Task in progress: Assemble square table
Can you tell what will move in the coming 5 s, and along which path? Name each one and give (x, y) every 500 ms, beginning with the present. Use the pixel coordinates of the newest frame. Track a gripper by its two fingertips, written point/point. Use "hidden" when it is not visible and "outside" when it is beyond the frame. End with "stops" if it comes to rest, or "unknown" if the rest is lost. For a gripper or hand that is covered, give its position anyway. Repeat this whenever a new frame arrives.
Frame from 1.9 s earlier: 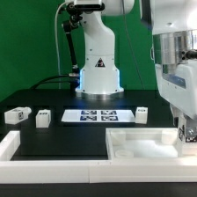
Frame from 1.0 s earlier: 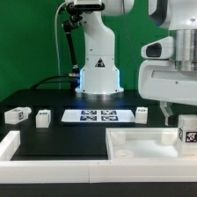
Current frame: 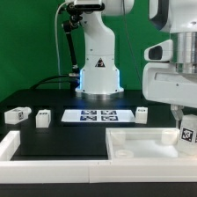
gripper: (186, 130)/outside (187, 131)/(192, 135) (183, 131)/outside (176, 132)/outside (173, 132)/outside (179, 132)/(194, 135) (183, 131)/(185, 135) (185, 130)/(185, 137) (183, 129)/outside (169, 135)/outside (180, 136)/(195, 136)

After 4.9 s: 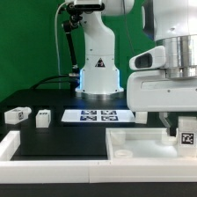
gripper: (176, 136)/outside (182, 135)/(195, 137) (188, 133)/(190, 138) (189, 133)/(188, 140) (191, 113)/(190, 121) (190, 106)/(189, 113) (180, 96)/(184, 98) (178, 97)/(194, 98) (159, 104)/(184, 104) (155, 106)/(184, 105) (140, 109)/(169, 108)

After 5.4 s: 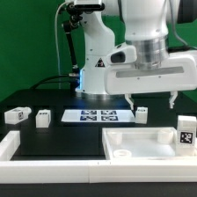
white table leg: (142, 115) (142, 115) (142, 115) (142, 115) (142, 115) (142, 115) (141, 115) (140, 109) (138, 98) (137, 89) (138, 83)
gripper: (138, 110)/(167, 108) (125, 107)/(151, 107) (132, 107)/(158, 107) (134, 109)/(159, 110) (134, 111)/(159, 112) (131, 113)/(154, 115) (136, 114)/(147, 115) (136, 114)/(146, 115) (133, 91)/(145, 91) (133, 92)/(145, 91) (130, 75)/(143, 73)

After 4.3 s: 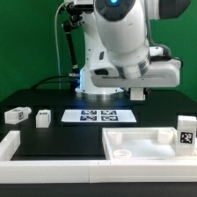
white table leg: (137, 92) (138, 85) (138, 79) (138, 73) (129, 89) (120, 105) (119, 119) (121, 127) (120, 132) (120, 134) (119, 135)
gripper: (133, 93)/(144, 93) (131, 76)/(144, 74) (130, 77)/(144, 76) (131, 67)/(147, 65) (122, 77)/(138, 76) (111, 95)/(128, 95) (110, 111)/(127, 111) (114, 120)/(131, 121) (114, 126)/(130, 127) (108, 128)/(135, 129) (103, 128)/(140, 129)

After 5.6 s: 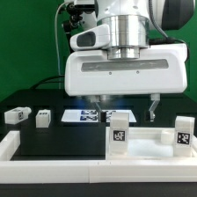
white table leg: (184, 137) (184, 137) (184, 137) (186, 136) (187, 137) stops
white table leg: (119, 135) (119, 135) (119, 135) (120, 135) (123, 135) (125, 135) (125, 135) (125, 135) (123, 135) (124, 136) (125, 136)
gripper: (106, 122)/(144, 121) (98, 132)/(136, 131) (109, 132)/(126, 133) (113, 131)/(126, 133) (129, 131)/(130, 134) (120, 130)/(138, 137) (113, 132)/(144, 136) (118, 129)/(141, 131) (124, 129)/(131, 133) (131, 132)/(132, 136) (118, 129)/(141, 134)

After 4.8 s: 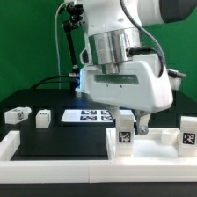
gripper: (125, 129)/(136, 133) (113, 130)/(143, 132) (102, 129)/(137, 128) (113, 129)/(126, 130) (123, 128)/(121, 133) (124, 127)/(134, 133) (116, 128)/(142, 133) (119, 130)/(139, 132) (122, 130)/(130, 134) (130, 131)/(127, 137) (125, 131)/(138, 140)

